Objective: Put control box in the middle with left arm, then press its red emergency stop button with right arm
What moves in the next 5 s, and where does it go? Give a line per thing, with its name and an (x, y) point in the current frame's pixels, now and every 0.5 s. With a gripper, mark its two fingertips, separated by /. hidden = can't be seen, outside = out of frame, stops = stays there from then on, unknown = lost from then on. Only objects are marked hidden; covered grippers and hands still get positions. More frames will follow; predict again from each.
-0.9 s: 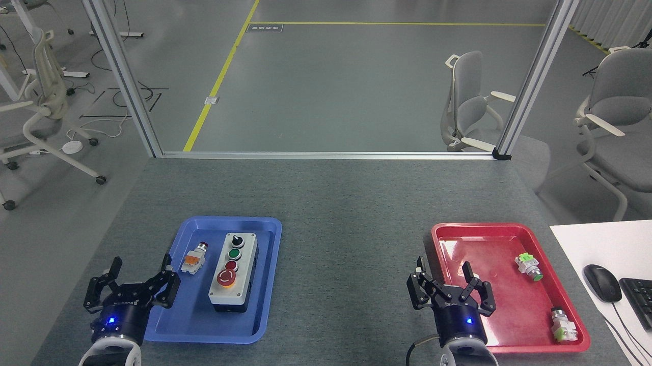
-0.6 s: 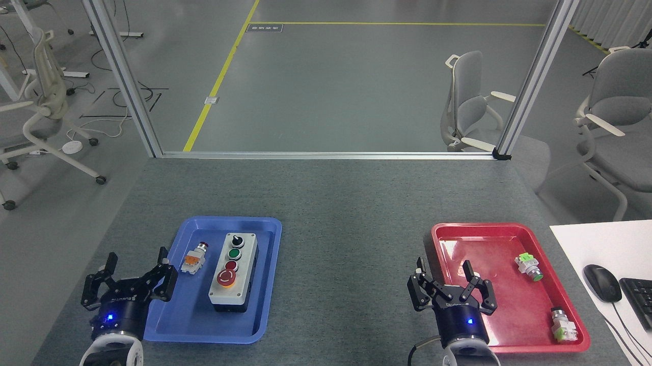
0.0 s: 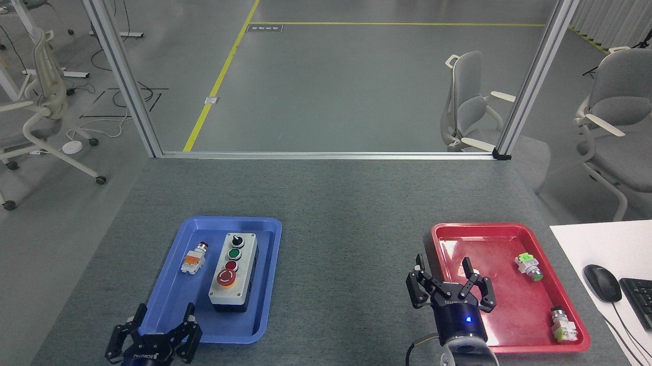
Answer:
grey control box with buttons: (233, 271) (233, 271) (233, 271) (233, 271) (236, 271) (240, 268) (246, 247) (310, 230) (375, 262) (372, 277) (370, 278)
robot's left gripper: (144, 306)/(188, 304) (187, 306)/(227, 304) (194, 305)/(234, 302) (202, 295)/(241, 293) (212, 287)/(251, 286) (231, 274)/(244, 274) (242, 247)/(242, 247) (316, 241)/(316, 241) (371, 268)/(371, 268) (366, 282)/(366, 282) (345, 272)/(376, 292)

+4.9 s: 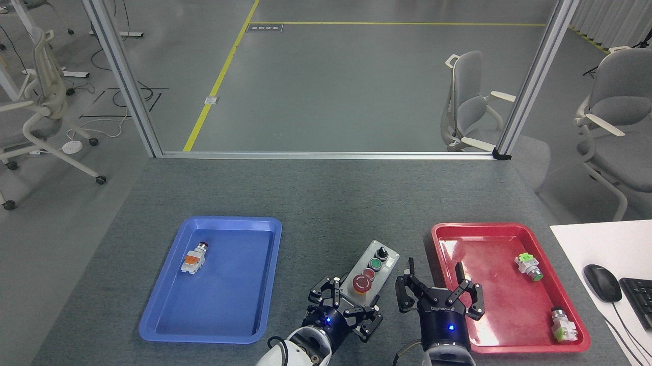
robot's left gripper: (347, 274)/(377, 293) (346, 273)/(380, 295) (318, 282)/(352, 304) (214, 262)/(250, 274) (110, 241)/(153, 240) (112, 246)/(154, 242) (135, 255)/(174, 246) (147, 256)/(186, 246) (168, 258)/(206, 247) stops
robot's right gripper: (453, 264)/(411, 261) (447, 264)/(408, 261) (420, 258)/(416, 258) (400, 261)/(400, 261) (365, 271)/(365, 271) (347, 276)/(347, 276) (348, 281)/(348, 281) (374, 258)/(356, 259) (438, 257)/(396, 257) (466, 253)/(422, 251) (474, 254)/(430, 249)

